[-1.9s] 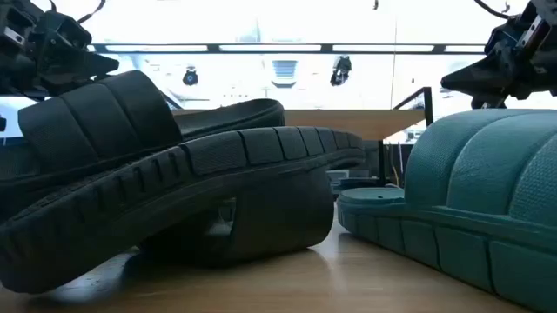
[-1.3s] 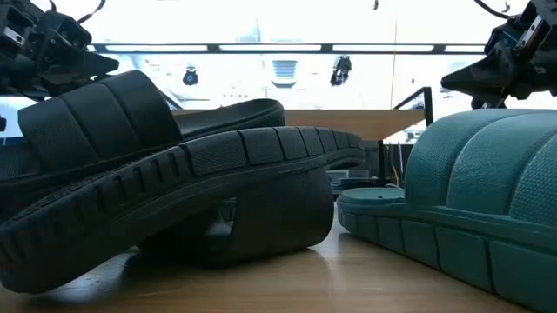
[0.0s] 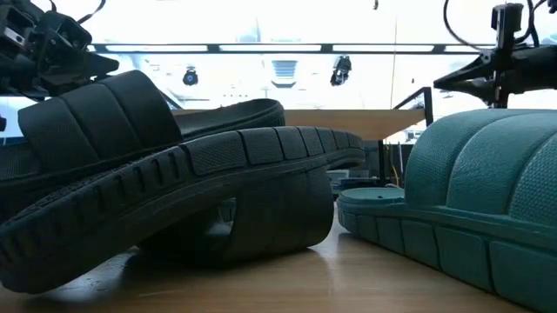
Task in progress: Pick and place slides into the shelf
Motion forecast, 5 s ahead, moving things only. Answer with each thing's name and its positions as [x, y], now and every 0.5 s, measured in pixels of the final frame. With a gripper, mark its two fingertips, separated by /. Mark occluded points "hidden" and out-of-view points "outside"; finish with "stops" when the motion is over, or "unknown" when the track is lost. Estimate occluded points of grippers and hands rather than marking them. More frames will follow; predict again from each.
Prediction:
teal slide sandal: [479, 205] [479, 205] [479, 205] [479, 205] [479, 205] [479, 205] [487, 202] [493, 164] [464, 24] [369, 32] [333, 91]
robot's right gripper: [433, 86]/[433, 86] [431, 39]/[431, 39] outside/[384, 10] outside/[394, 4] outside/[536, 8] [507, 82]/[485, 122] outside outside outside [321, 21]/[321, 21] [310, 76]/[312, 81]

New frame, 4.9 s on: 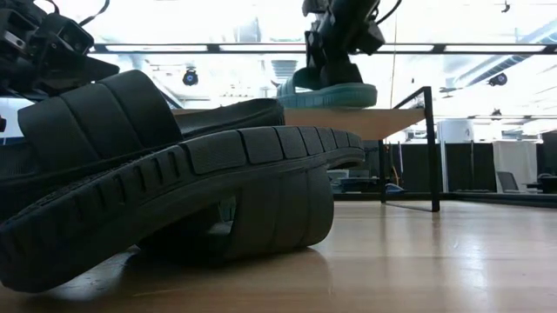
teal slide sandal: [328, 90] [352, 96] [352, 96] [352, 96] [352, 96] [350, 96] [324, 90] [314, 89] [306, 88] stops
wooden shelf with black metal frame: [287, 139] [299, 139] [312, 138] [315, 138] [315, 138] [315, 138] [295, 136] stops
robot's left gripper: [130, 87]/[112, 71] [130, 88]/[113, 72] [130, 88]/[113, 72] [130, 88]/[113, 72] [130, 88]/[113, 72] [130, 88]/[113, 72] [130, 88]/[113, 72] [130, 88]/[113, 72] [130, 88]/[112, 72] [133, 86]/[115, 75] [135, 77]/[125, 49]
robot's right gripper: [308, 73]/[309, 77] [322, 92]/[331, 101] [311, 66]/[331, 77] [373, 67]/[392, 68] [394, 99]/[394, 99] [390, 113]/[391, 113] [359, 108]/[359, 108] [346, 100]/[346, 100] [317, 50]/[317, 51] [297, 40]/[316, 61] [288, 36]/[310, 60]

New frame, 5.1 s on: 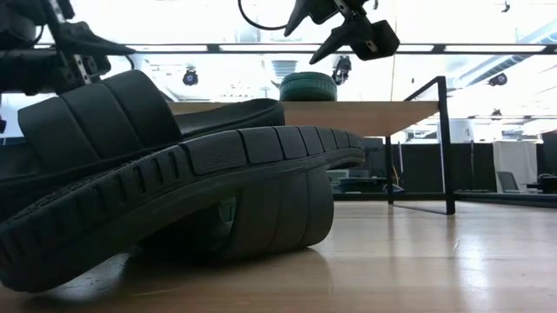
robot's left gripper: [136, 71]/[127, 42] [143, 83]/[140, 56] [142, 74]/[138, 46] [137, 51]/[128, 21] [132, 79]/[126, 49] [135, 91]/[130, 62] [95, 15]/outside [83, 22]/outside [79, 26]/outside [81, 27]/outside [88, 37]/[80, 8]
robot's right gripper: [289, 35]/[311, 60] [284, 35]/[306, 60] [339, 53]/[364, 73] [364, 94]/[388, 101] [371, 103]/[392, 108] [373, 105]/[393, 109] [307, 4]/[327, 29] [296, 21]/[318, 46] outside/[258, 17] [166, 29]/[192, 68] [157, 24]/[182, 63]

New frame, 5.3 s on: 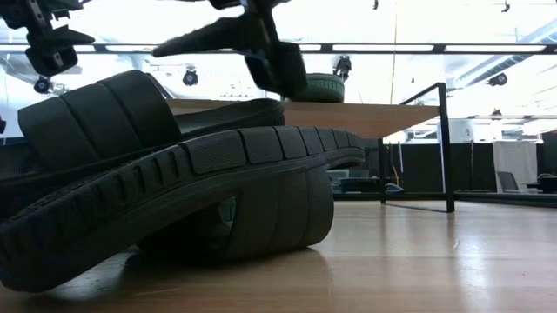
black slide sandal: [120, 144] [119, 142] [123, 108] [169, 67] [347, 47] [392, 101] [401, 121] [428, 135] [438, 178] [438, 206] [438, 209]
black slide sandal: [185, 204] [187, 196] [188, 195] [187, 197] [193, 189] [224, 148] [223, 151] [219, 151] stops
robot's left gripper: [89, 38]/[81, 8] [88, 37]/[80, 8] [86, 39]/[77, 11] [85, 40]/[76, 12] [84, 43]/[75, 15] [84, 47]/[75, 19] stops
robot's right gripper: outside/[151, 45] [112, 62]/[142, 99] [63, 79]/[73, 90] [148, 43]/[149, 44] [277, 8]/[281, 10] [304, 71]/[307, 72] [315, 107]/[318, 109] [315, 110]/[349, 122] [352, 66]/[394, 77] [500, 80]/[532, 85] [511, 134]/[514, 133]

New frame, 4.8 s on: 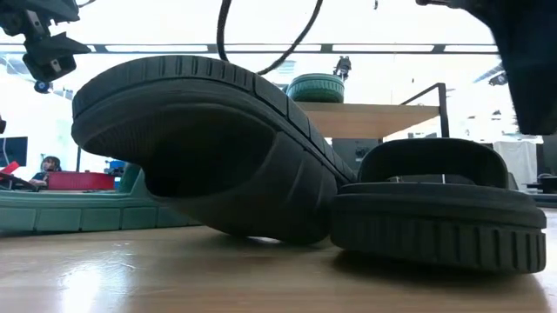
teal slide sandal: [113, 200] [113, 200] [113, 200] [113, 200] [113, 200] [113, 200] [113, 200] [113, 200] [99, 201] [91, 201] [91, 201]
robot's left gripper: [84, 47]/[76, 20] [71, 39]/[61, 7] outside [78, 9]/outside [27, 30]/outside outside outside [16, 178]/[3, 143] outside [8, 120]/outside [107, 19]/[71, 1]
robot's right gripper: [531, 131]/[533, 131] [472, 116]/[475, 116] [363, 87]/[365, 88] [355, 78]/[358, 79] [297, 27]/[300, 29] [249, 16]/[251, 18] [285, 33]/[287, 35] [317, 53]/[319, 54] [349, 31]/[351, 32] [358, 28]/[359, 29] [368, 32]/[369, 33]

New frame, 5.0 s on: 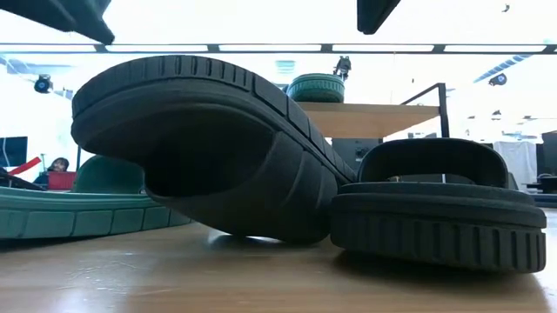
teal slide sandal: [314, 90] [314, 90] [314, 90] [314, 90] [314, 90] [315, 90] [316, 90] [317, 90] [317, 90] [320, 90] [327, 90]
teal slide sandal: [91, 201] [91, 201] [91, 201] [93, 199] [95, 197] [116, 145] [151, 61] [205, 26] [236, 54] [255, 77] [273, 77]
robot's left gripper: [107, 19]/[71, 1] [103, 80]/[66, 82] [124, 118]/[99, 128] [142, 128]/[123, 142] [147, 147]/[131, 162] [163, 164]/[163, 165] [118, 73]/[118, 73] outside [241, 58]/[241, 58] [252, 83]/[252, 83] [259, 79]/[265, 81]
robot's right gripper: [368, 32]/[369, 33] [378, 30]/[379, 31] [381, 30]/[382, 30] [382, 30]/[383, 31] [382, 30]/[383, 31] [381, 30]/[382, 31] outside outside outside outside outside

